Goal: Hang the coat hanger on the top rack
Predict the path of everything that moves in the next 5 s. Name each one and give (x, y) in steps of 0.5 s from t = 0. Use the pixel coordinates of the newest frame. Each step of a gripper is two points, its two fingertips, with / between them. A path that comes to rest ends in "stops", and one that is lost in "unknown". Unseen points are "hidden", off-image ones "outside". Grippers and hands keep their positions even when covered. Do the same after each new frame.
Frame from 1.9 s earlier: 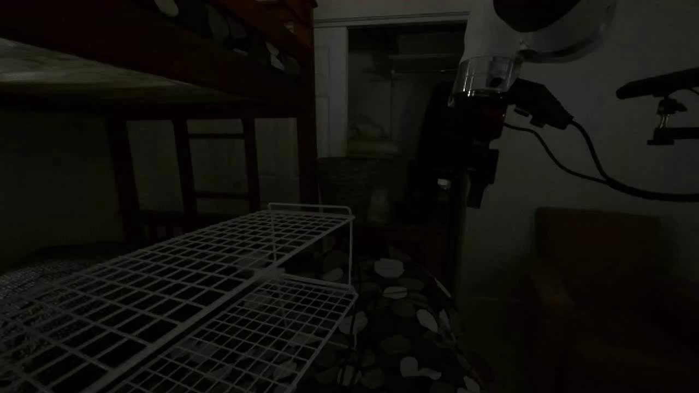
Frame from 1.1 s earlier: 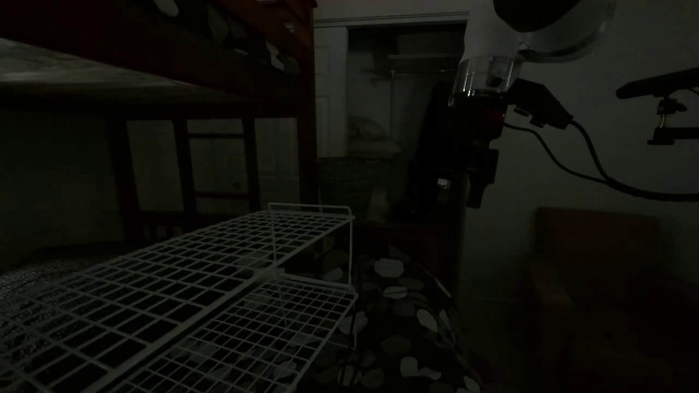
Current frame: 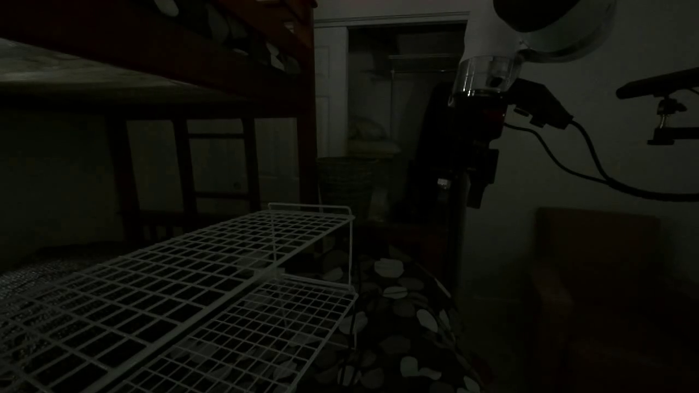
gripper: (472, 208)/(445, 206) (476, 204)/(445, 200) (454, 191)/(418, 180) (429, 206)/(392, 198) (432, 231)/(396, 227) (433, 232)/(397, 229) (422, 256)/(388, 256) (419, 271)/(387, 275) (406, 279)/(373, 282) (398, 288)/(366, 290) (382, 298)/(363, 298)

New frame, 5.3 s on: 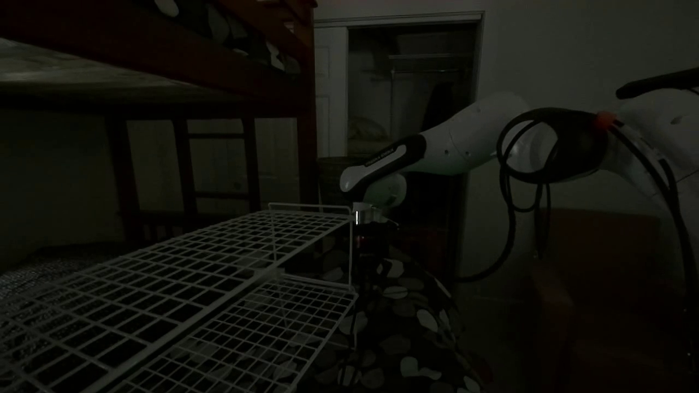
black coat hanger: (393, 330) (401, 320) (409, 310) (417, 301) (428, 289) (431, 287) (434, 287) (418, 287) (396, 288) (377, 288) (368, 289)
gripper: (374, 300)/(365, 300) (376, 290)/(373, 290) (403, 273)/(401, 273) (425, 254)/(423, 255) (434, 243)/(431, 244) (440, 242)/(437, 244) (440, 240)/(437, 241) (438, 233)/(435, 234) (421, 237)/(418, 238) (404, 238)/(402, 239) (398, 241)/(396, 242)

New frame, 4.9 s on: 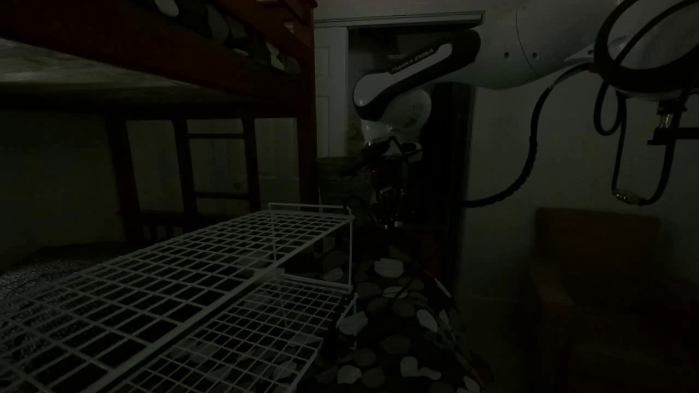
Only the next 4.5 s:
gripper: (399, 240)/(397, 240) (397, 245)/(396, 246) (396, 249)/(394, 249) (402, 247)/(389, 251) (427, 227)/(399, 235) (457, 210)/(422, 220) (477, 191)/(439, 200) (496, 175)/(455, 186) (507, 167)/(465, 181) (507, 169)/(465, 182)

